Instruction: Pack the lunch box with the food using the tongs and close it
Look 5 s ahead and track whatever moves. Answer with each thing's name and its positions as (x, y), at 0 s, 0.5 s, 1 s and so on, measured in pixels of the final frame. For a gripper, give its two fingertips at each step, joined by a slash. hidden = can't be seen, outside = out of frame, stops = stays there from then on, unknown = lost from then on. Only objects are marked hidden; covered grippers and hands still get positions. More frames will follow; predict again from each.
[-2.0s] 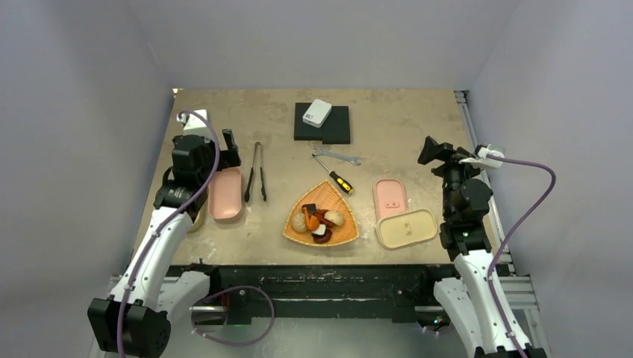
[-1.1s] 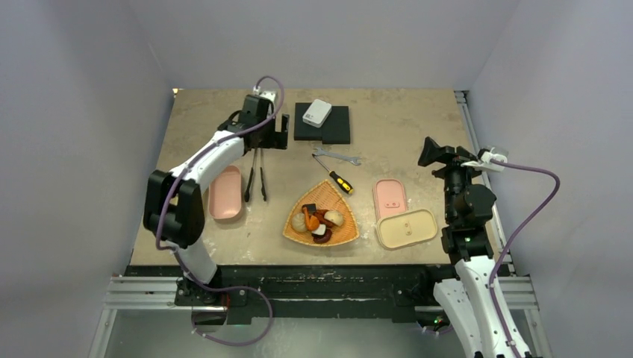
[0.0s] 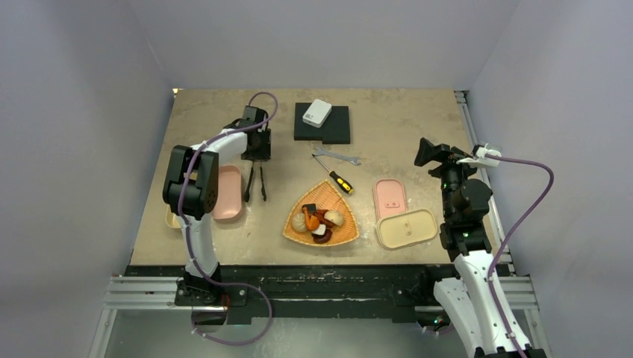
black-tipped metal tongs: (256, 174) (256, 174) (256, 174) (254, 174) (251, 168) (252, 156) (273, 156) (286, 159) (286, 163) (286, 166) (287, 169)
robot's left gripper: (253, 159)/(266, 159) (253, 156)/(262, 156) (249, 155)/(265, 156) (255, 159)/(260, 160) (252, 150)/(257, 150) (250, 132)/(256, 132) (271, 134)/(276, 135) (284, 137)/(289, 138) (285, 144)/(290, 144) (283, 147)/(288, 146) (281, 155)/(293, 153)
robot's right gripper: (424, 138)/(452, 146) (423, 138)/(452, 146) (425, 138)/(453, 147) (426, 138)/(454, 147) (426, 138)/(454, 147) (426, 137)/(454, 147) (424, 137)/(453, 146) (345, 162)/(365, 147) (289, 180)/(305, 159) (278, 178)/(292, 165) (285, 177)/(290, 172)

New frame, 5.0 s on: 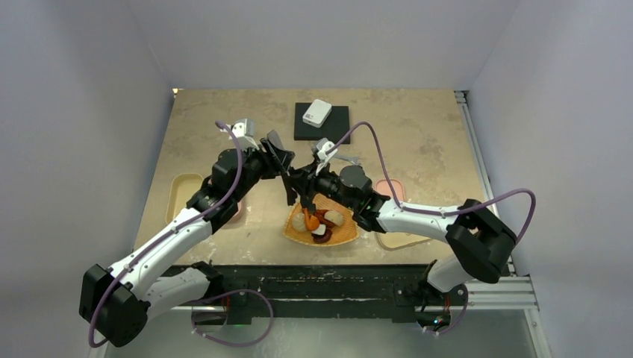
black-tipped metal tongs: (287, 169) (287, 170) (284, 172) (291, 178) (295, 185) (294, 191) (294, 191) (294, 188) (298, 188) (304, 193) (309, 195)
robot's left gripper: (281, 154)/(293, 153) (284, 156)/(293, 155) (283, 156)/(288, 155) (292, 158)/(298, 161) (295, 172)/(302, 174) (290, 174)/(298, 175) (288, 178)/(295, 178) (291, 178)/(295, 178) (300, 166)/(303, 166) (306, 175)/(311, 176) (307, 178)/(315, 180)
robot's right gripper: (285, 177)/(289, 172) (286, 177)/(291, 173) (282, 180)/(296, 166) (317, 159)/(340, 148) (354, 152)/(379, 146) (358, 154)/(382, 149) (357, 155)/(382, 150) (361, 155)/(385, 151) (368, 151)/(392, 150) stops

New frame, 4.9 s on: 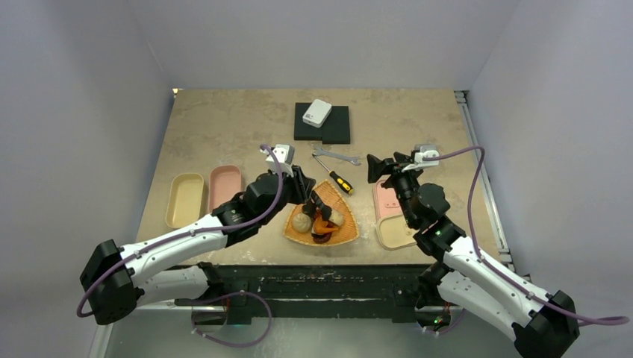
black-tipped metal tongs: (309, 195) (310, 193) (304, 192) (310, 200) (310, 202) (311, 202) (310, 201) (302, 193) (288, 182) (253, 168) (216, 158)
orange chicken wing: (322, 226) (322, 225) (322, 225) (322, 226) (322, 226) (322, 226) (322, 226) (321, 220) (308, 212) (273, 197) (238, 185)
robot's left gripper: (307, 178)/(314, 180) (308, 179)/(315, 181) (302, 181)/(310, 183) (305, 187)/(313, 189) (303, 189)/(310, 191) (306, 190)/(313, 192) (310, 191)/(315, 192) (303, 181)/(307, 182) (294, 173)/(298, 174) (258, 156)/(263, 156) (207, 148)/(212, 147)

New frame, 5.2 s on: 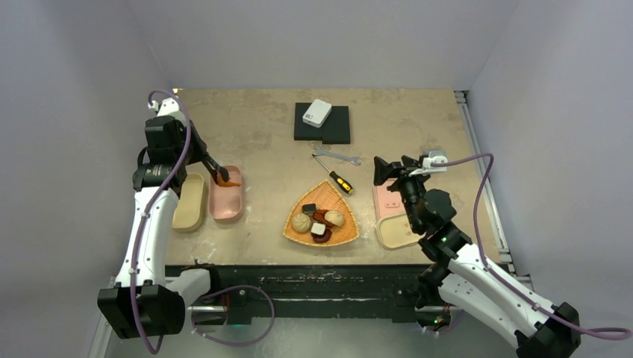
black-tipped metal tongs: (203, 155) (203, 157) (204, 159) (204, 160) (214, 156) (253, 161) (291, 185) (299, 195) (305, 203) (302, 198) (294, 182)
round beige bun: (302, 222) (302, 222) (302, 222) (302, 222) (302, 222) (302, 222) (302, 222) (302, 222) (302, 222) (301, 218) (299, 206)
robot's left gripper: (200, 146)/(205, 144) (196, 147)/(201, 145) (198, 151)/(203, 149) (197, 152)/(204, 149) (197, 151)/(204, 148) (253, 143)/(260, 144) (298, 184)/(303, 188) (304, 186)/(310, 192) (308, 191)/(312, 195) (306, 189)/(310, 193) (297, 170)/(302, 173)

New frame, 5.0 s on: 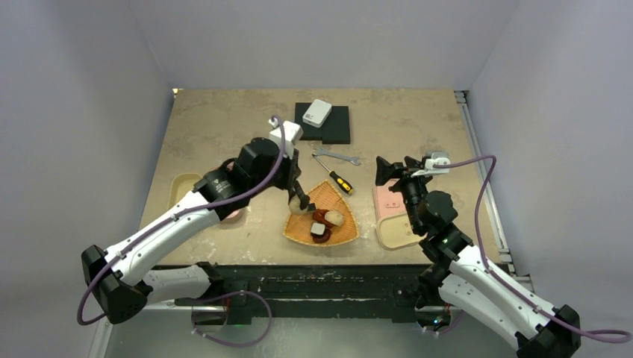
black-tipped metal tongs: (294, 181) (248, 160) (214, 157) (212, 175) (212, 176) (215, 182) (221, 176) (225, 168) (226, 164) stops
round beige bun: (299, 205) (254, 185) (221, 183) (222, 203) stops
robot's left gripper: (294, 168)/(300, 170) (235, 140)/(241, 140) (204, 145)/(210, 144) (205, 165)/(210, 164) (206, 166)/(212, 164) (204, 166)/(213, 164) (204, 165)/(209, 163) (207, 159)/(225, 152) (216, 151)/(233, 145) (225, 160)/(237, 158) (223, 148)/(228, 147)

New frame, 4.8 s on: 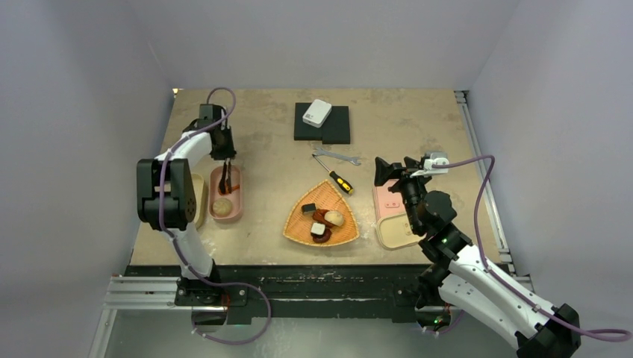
black-tipped metal tongs: (228, 165) (231, 156) (277, 178) (289, 174) (298, 174) (298, 177) (298, 183) (300, 191) (305, 196) (308, 197) (313, 199)
robot's left gripper: (229, 157)/(233, 156) (228, 128)/(233, 127) (276, 154)/(281, 153) (288, 155)/(293, 153) (296, 154)/(301, 153) (295, 158)/(299, 157) (294, 156)/(299, 156) (302, 165)/(307, 165) (299, 170)/(307, 169) stops
robot's right gripper: (378, 157)/(404, 156) (359, 156)/(386, 151) (294, 185)/(313, 169) (286, 194)/(304, 181) (295, 190)/(317, 181) (300, 188)/(322, 178) (310, 187)/(333, 171) (328, 182)/(354, 173) (338, 180)/(365, 172) stops

